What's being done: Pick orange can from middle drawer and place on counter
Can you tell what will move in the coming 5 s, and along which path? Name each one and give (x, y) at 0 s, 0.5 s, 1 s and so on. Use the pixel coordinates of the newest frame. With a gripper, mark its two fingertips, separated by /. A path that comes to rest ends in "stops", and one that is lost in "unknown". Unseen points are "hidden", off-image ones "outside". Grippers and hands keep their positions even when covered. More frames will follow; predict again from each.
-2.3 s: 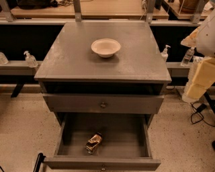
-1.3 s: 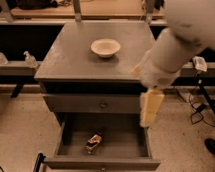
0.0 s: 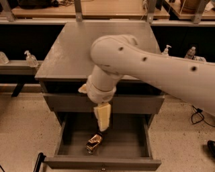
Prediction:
robot gripper with yellow fingers: (103, 130)/(79, 90) (95, 127)/(69, 92) (95, 130)/(69, 101) (98, 133)/(69, 112) (101, 135)/(72, 116) (105, 137)/(76, 120) (107, 139)/(77, 125) (108, 141)/(78, 129) (108, 142)/(79, 131) (108, 143)/(79, 134) (103, 143)/(83, 137)

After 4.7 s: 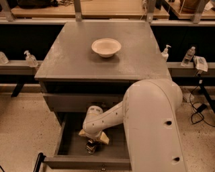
orange can: (94, 143) (93, 143) (92, 144) (90, 141) (90, 139) (89, 140) (87, 140) (87, 140) (87, 138) (89, 130) (86, 129)
robot gripper with yellow fingers: (107, 143)/(80, 135) (101, 142)/(84, 137) (98, 142)/(85, 138) (87, 137)/(92, 139) (83, 134)/(94, 137) (84, 135)/(93, 135) (81, 134)/(89, 133) (80, 134)/(88, 133) (80, 133)/(86, 131) (80, 125)/(85, 123) (77, 125)/(82, 122)

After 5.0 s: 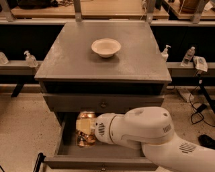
orange can: (86, 129) (98, 112) (111, 88) (120, 76) (129, 64) (135, 55) (136, 52) (139, 51) (139, 52) (136, 53) (134, 53)
robot gripper with yellow fingers: (77, 125)/(82, 122) (88, 107)/(92, 105) (102, 83)/(106, 80) (111, 70)/(115, 67) (120, 57)/(124, 54) (127, 48)/(131, 45) (128, 47)/(132, 44) (131, 47)/(135, 43) (132, 49)/(135, 44) (129, 51)/(133, 45) (127, 51)/(131, 45)

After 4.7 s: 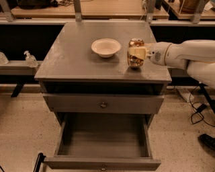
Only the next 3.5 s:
orange can: (136, 53) (134, 53) (132, 56) (132, 59) stops
robot gripper with yellow fingers: (128, 51)/(132, 45) (126, 51)/(130, 45) (123, 53)/(130, 45) (121, 54)/(131, 45) (122, 52)/(132, 45) (131, 45)/(141, 41) (137, 40)/(147, 38) (140, 38)/(150, 36)

